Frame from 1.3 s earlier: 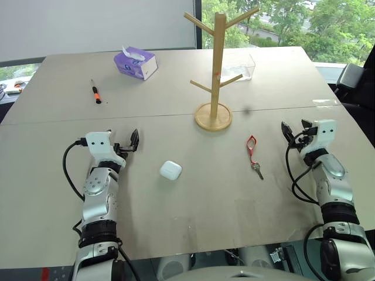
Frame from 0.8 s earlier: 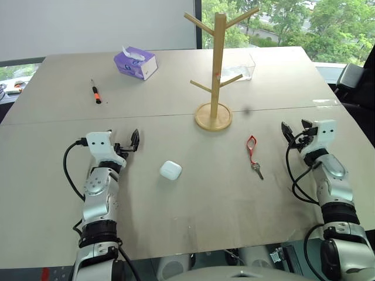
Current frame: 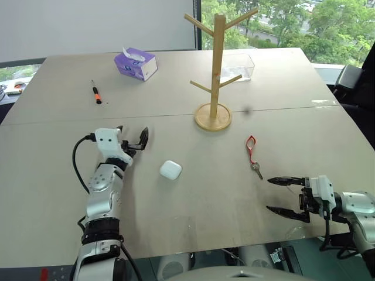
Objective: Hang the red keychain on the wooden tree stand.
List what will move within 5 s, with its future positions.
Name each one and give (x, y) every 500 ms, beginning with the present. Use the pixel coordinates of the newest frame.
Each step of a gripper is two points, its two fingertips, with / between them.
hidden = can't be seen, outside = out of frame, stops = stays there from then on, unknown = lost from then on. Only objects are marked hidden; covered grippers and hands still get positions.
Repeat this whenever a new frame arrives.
white earbud case: (171, 170) (173, 170) (174, 169) (174, 169) (174, 168) (126, 146) (73, 139) (63, 144) (103, 128) (105, 128) (107, 129)
left gripper: (122, 125)/(147, 127) (148, 137)/(173, 146) (162, 151)/(186, 164) (165, 156)/(187, 169) (168, 158)/(187, 168) (120, 139)/(136, 141) (66, 134)/(81, 132) (46, 138)/(73, 132) (156, 129)/(178, 144) (164, 152)/(182, 172) (172, 174)/(187, 201)
right gripper: (266, 206)/(267, 180) (268, 201)/(269, 176) (268, 198)/(270, 173) (267, 198)/(269, 172) (267, 197)/(269, 171) (264, 189)/(267, 163) (259, 176)/(265, 151) (257, 167)/(265, 143) (264, 132)/(282, 128) (255, 140)/(274, 136) (246, 147)/(265, 144)

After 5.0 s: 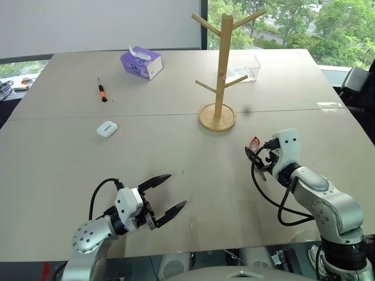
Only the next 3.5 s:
red keychain with key: (255, 158) (255, 158) (255, 157) (246, 134) (234, 106) (224, 85) (221, 89) (216, 91)
left gripper: (172, 174)/(187, 201) (174, 178)/(189, 205) (174, 177)/(189, 203) (177, 151)/(195, 174) (181, 119)/(203, 138) (185, 94)/(209, 109) (179, 92)/(205, 105) (177, 91)/(204, 104)
right gripper: (246, 147)/(265, 144) (244, 152)/(260, 147) (249, 151)/(256, 148) (242, 131)/(246, 127) (232, 105)/(234, 102) (223, 85)/(226, 81) (221, 92)/(230, 83) (219, 94)/(241, 75)

